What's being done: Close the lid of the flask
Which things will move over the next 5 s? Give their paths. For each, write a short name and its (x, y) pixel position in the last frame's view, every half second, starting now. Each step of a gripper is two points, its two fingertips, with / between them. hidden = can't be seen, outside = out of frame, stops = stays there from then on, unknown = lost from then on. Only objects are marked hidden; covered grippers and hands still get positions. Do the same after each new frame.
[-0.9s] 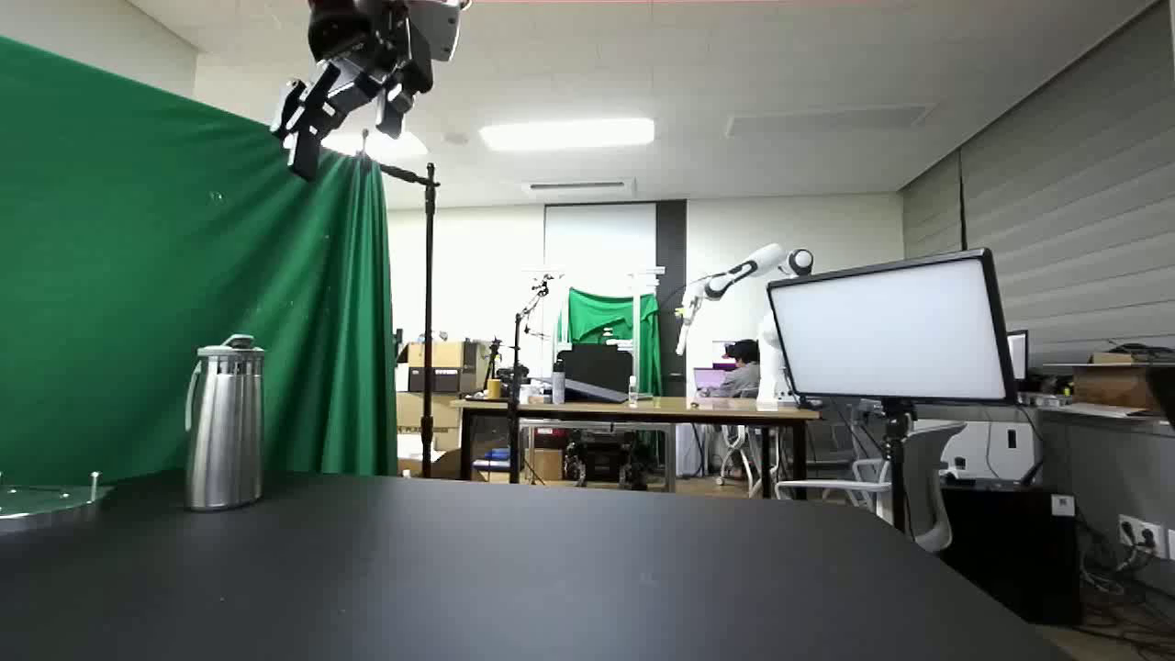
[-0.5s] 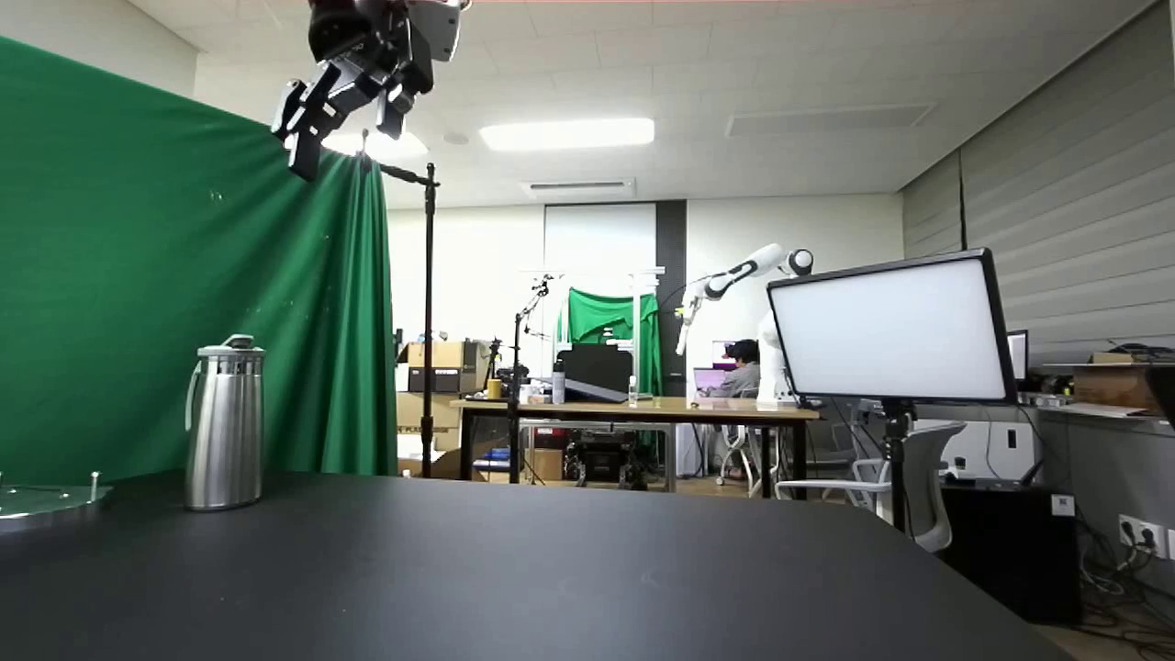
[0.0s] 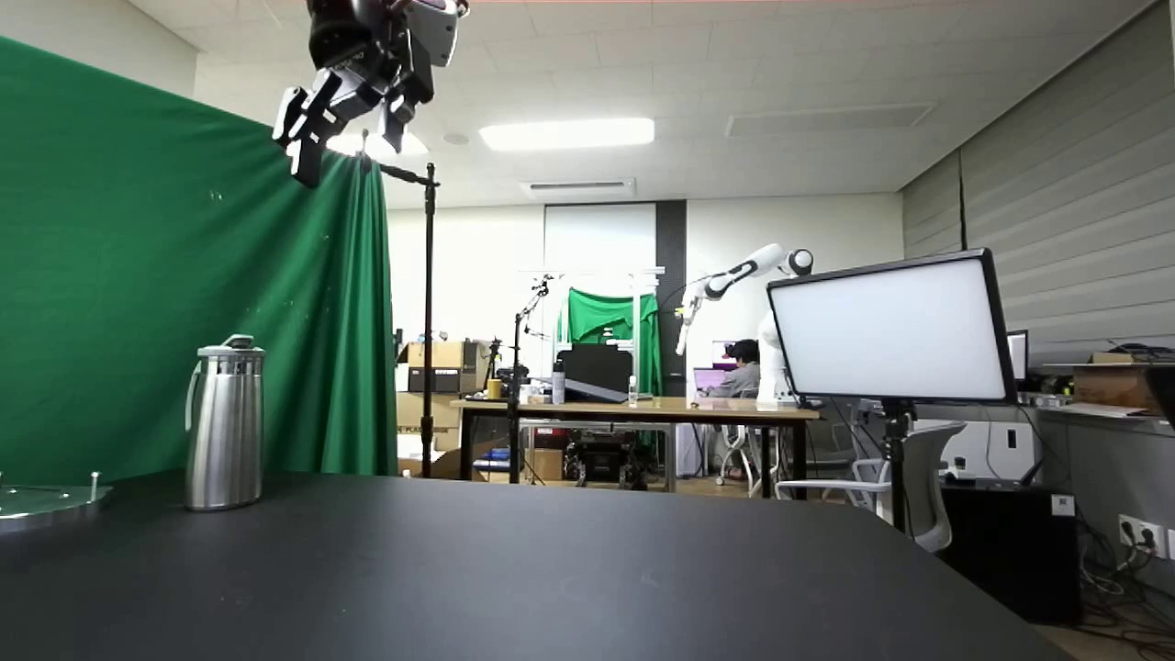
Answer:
gripper: (391, 154)/(310, 186) (376, 222)/(308, 237) (338, 252)/(308, 256) (341, 250)/(312, 254) (303, 264)/(303, 264) (249, 279)/(249, 279) (256, 308)/(256, 308) (256, 330)/(255, 330) (254, 344)/(253, 344) (254, 340)/(253, 340) (282, 286)/(254, 287)

